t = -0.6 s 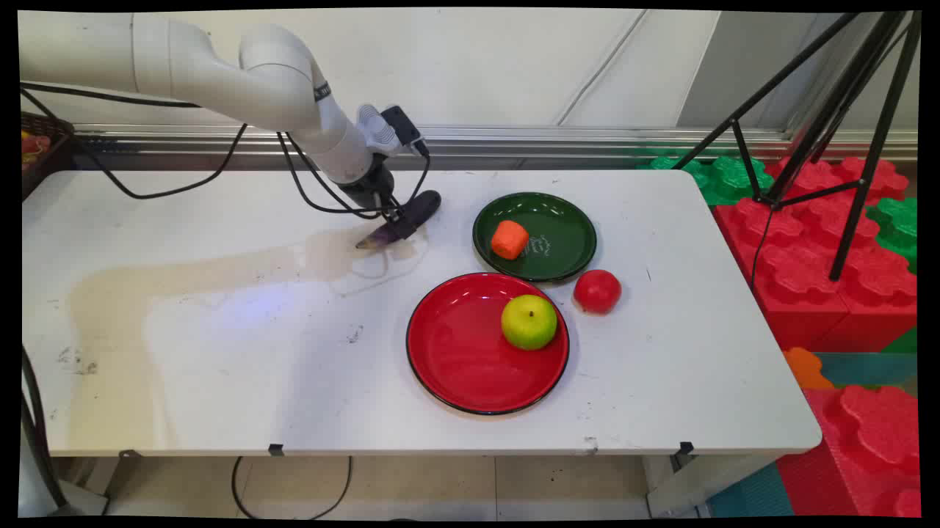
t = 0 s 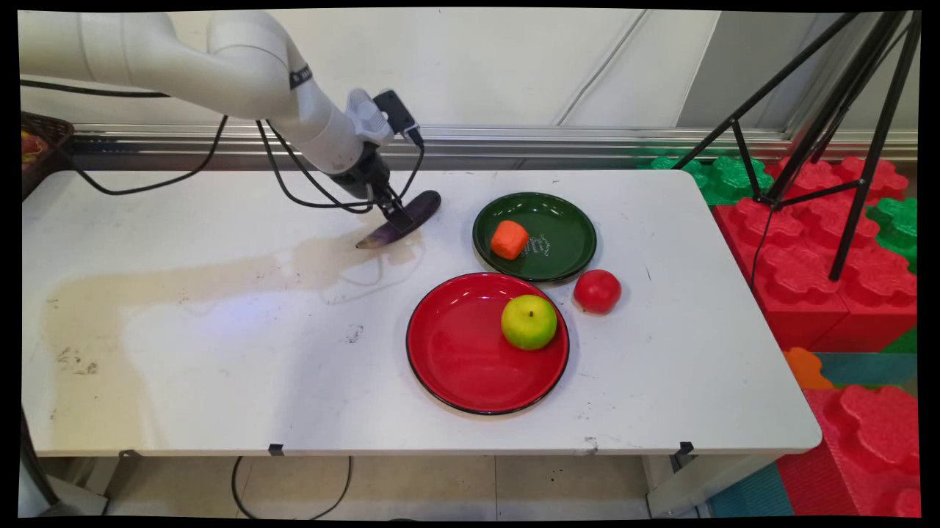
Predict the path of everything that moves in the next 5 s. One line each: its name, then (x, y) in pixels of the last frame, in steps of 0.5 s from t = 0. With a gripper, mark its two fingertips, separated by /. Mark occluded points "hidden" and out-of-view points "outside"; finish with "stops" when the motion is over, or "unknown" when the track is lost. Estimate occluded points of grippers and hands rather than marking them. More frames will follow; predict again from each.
orange carrot chunk: (510, 241) (510, 241) (510, 241) (510, 241) (510, 241) (510, 241) (510, 241) (511, 235) (504, 213) (473, 194) (431, 194)
black two-finger gripper: (405, 229)/(391, 207) (427, 227)/(412, 202) (449, 225)/(433, 197) (484, 231)/(468, 205) (510, 243)/(495, 217) (521, 250)/(505, 226) (526, 255)/(510, 232) (527, 246)/(511, 227) (518, 226)/(503, 205) (480, 211)/(469, 188) (435, 214)/(426, 188)

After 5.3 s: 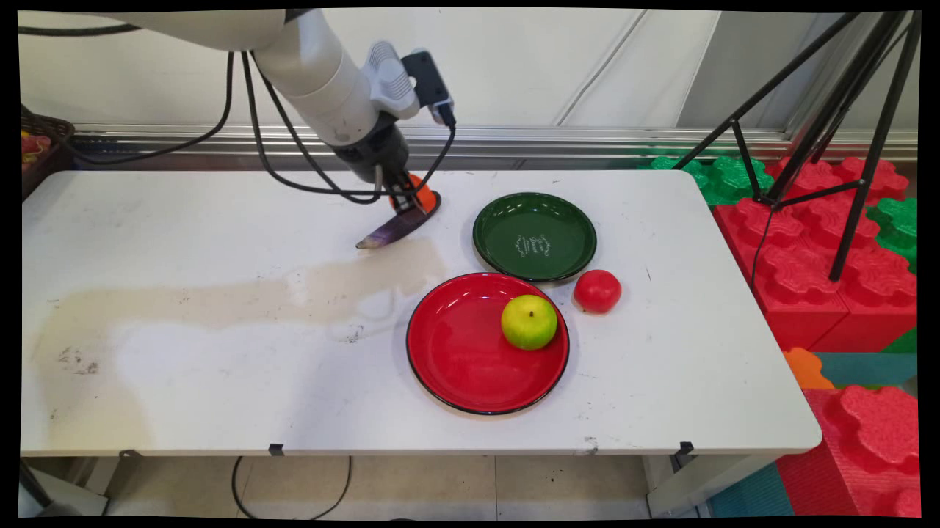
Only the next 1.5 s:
orange carrot chunk: (413, 197) (406, 213) (411, 235) (419, 248)
black two-finger gripper: (416, 219)/(408, 191) (409, 233)/(403, 207) (415, 254)/(409, 228) (421, 267)/(414, 242)

